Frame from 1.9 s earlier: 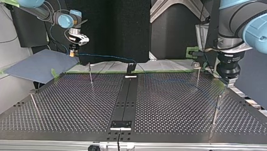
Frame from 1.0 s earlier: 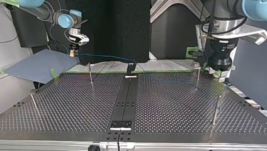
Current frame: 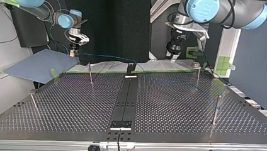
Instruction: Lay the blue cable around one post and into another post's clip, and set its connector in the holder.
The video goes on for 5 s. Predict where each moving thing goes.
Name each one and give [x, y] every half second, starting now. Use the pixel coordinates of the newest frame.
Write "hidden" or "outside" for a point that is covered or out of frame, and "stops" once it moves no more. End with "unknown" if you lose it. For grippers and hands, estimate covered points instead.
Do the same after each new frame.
robot's left gripper: [171, 59] [163, 47] [152, 48] [134, 46] [128, 42] [132, 49] [129, 54] [127, 56] [126, 54] [123, 52] [122, 57]

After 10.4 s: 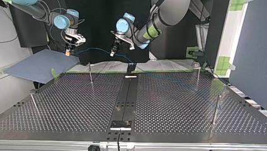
blue cable: [151, 74] [150, 75] [149, 76] [149, 76] [149, 77] [148, 76] [147, 75] [147, 76] [147, 78] stops
robot's left gripper: [112, 55] [108, 54] [107, 57] [107, 57] [109, 60] [106, 59] [103, 56] [101, 58] [102, 60] stops
robot's right gripper: [70, 53] [67, 53] [64, 53] [64, 56] [63, 57] [59, 57] [57, 56] [55, 57] [54, 58] [55, 60] [56, 60]

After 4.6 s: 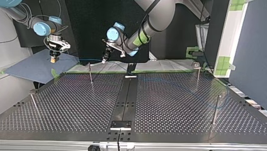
robot's left gripper: [103, 62] [102, 62] [103, 60] [104, 63] [102, 64] [102, 65] [103, 66] [102, 67] [105, 70] stops
robot's right gripper: [55, 60] [56, 60] [58, 61] [57, 61] [57, 61] [57, 62] [59, 62] [58, 63] stops

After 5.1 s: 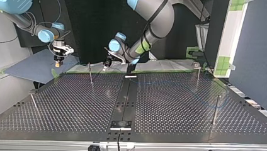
robot's left gripper: [105, 69] [102, 65] [101, 58] [96, 57] [97, 57] [97, 57] [97, 57] [96, 57] [94, 58] [101, 64] [103, 66]

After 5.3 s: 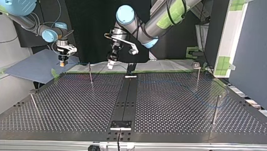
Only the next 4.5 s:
robot's left gripper: [109, 67] [117, 65] [126, 61] [132, 53] [137, 42] [142, 35] [151, 28] stops
robot's right gripper: [64, 64] [64, 64] [65, 64] [66, 64] [66, 64] [66, 64] [66, 64] [67, 64] [64, 66] [62, 70]

